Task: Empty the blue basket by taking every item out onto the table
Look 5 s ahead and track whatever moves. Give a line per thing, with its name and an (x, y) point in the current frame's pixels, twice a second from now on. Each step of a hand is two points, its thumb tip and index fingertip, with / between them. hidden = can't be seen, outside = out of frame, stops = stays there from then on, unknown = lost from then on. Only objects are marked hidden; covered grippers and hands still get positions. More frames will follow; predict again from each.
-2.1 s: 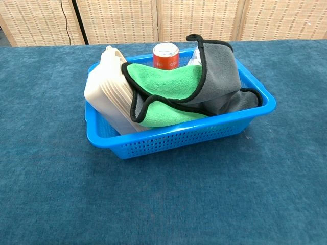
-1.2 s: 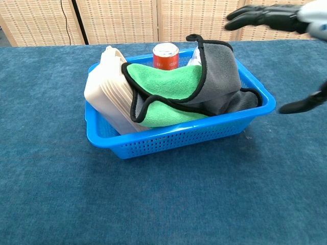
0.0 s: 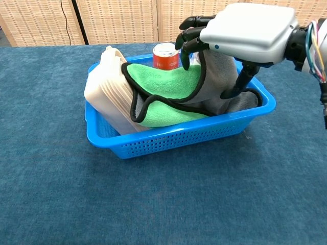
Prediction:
green and gray cloth: (192, 86) (195, 85) (221, 50) (277, 14) (307, 38) (296, 70) (290, 78) stops
stack of beige food containers: (120, 95) (120, 95) (120, 95) (120, 95) (120, 95) (120, 95) (120, 95) (120, 95) (120, 95) (120, 91) (121, 80)
left robot hand: outside outside outside outside outside outside outside (37, 92)/(69, 24) (80, 99)/(103, 35) (100, 94)/(115, 38) (108, 70)/(117, 25)
right robot hand: (222, 96)/(186, 68) (203, 76)/(192, 67) (203, 55)/(190, 43) outside outside outside outside outside outside outside outside

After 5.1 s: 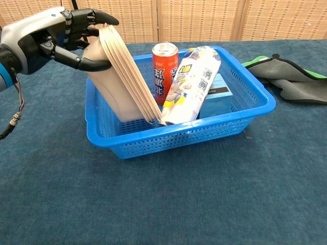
stack of beige food containers: (121, 78) (82, 29) (53, 37) (23, 76) (7, 96) stops
orange soda can: (166, 74) (166, 74) (166, 74) (166, 74) (166, 74) (166, 74) (166, 74) (166, 74) (169, 68) (151, 29) (102, 23)
left robot hand: (109, 65)/(118, 23) outside (26, 21)/(14, 1) (41, 24)/(44, 0) (89, 52)/(114, 0) (129, 68)/(153, 13) (159, 74)/(177, 30) (165, 68)/(179, 48) (168, 61)/(181, 41) (158, 20)/(166, 0) outside

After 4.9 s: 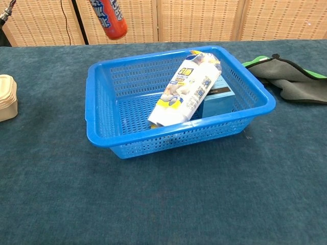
orange soda can: (109, 17) (73, 47) (72, 66) stops
white pack of lint rolls: (185, 91) (185, 91) (185, 91) (185, 91) (185, 91) (185, 91) (185, 91) (182, 91) (174, 90) (159, 64) (95, 27)
left robot hand: outside (67, 37)/(74, 20) (63, 44)/(71, 9) (76, 38)/(92, 1) (120, 57)/(136, 11) (159, 71)/(158, 40) (189, 84)/(177, 51) (205, 92)/(187, 57) (201, 85)/(183, 57) (185, 51)/(166, 32) (123, 6)/(103, 0)

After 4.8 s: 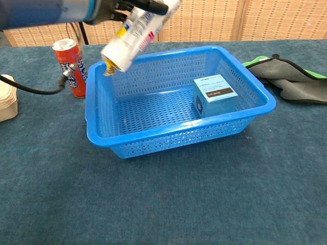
white pack of lint rolls: (139, 31) (27, 21) (24, 67) (31, 131) (32, 137) stops
light blue box: (215, 98) (215, 98) (215, 98) (215, 98) (215, 98) (215, 98) (215, 98) (215, 98) (216, 99) (205, 74) (136, 47)
left robot hand: (167, 10)/(146, 0) (58, 1)/(38, 0) (31, 71)/(37, 44) (12, 136)/(43, 85) (69, 111)/(98, 52) (137, 96)/(156, 37) (198, 106)/(199, 55) (210, 111)/(207, 63) (214, 113)/(211, 78) (203, 88)/(200, 49) (130, 63)/(132, 18)

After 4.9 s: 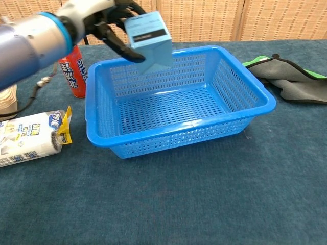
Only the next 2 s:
light blue box: (150, 42) (82, 64) (46, 83) (50, 94) (48, 96)
left robot hand: (144, 59)/(146, 14) (74, 81)/(80, 36) (27, 97)/(38, 48) (19, 102)/(35, 44) outside

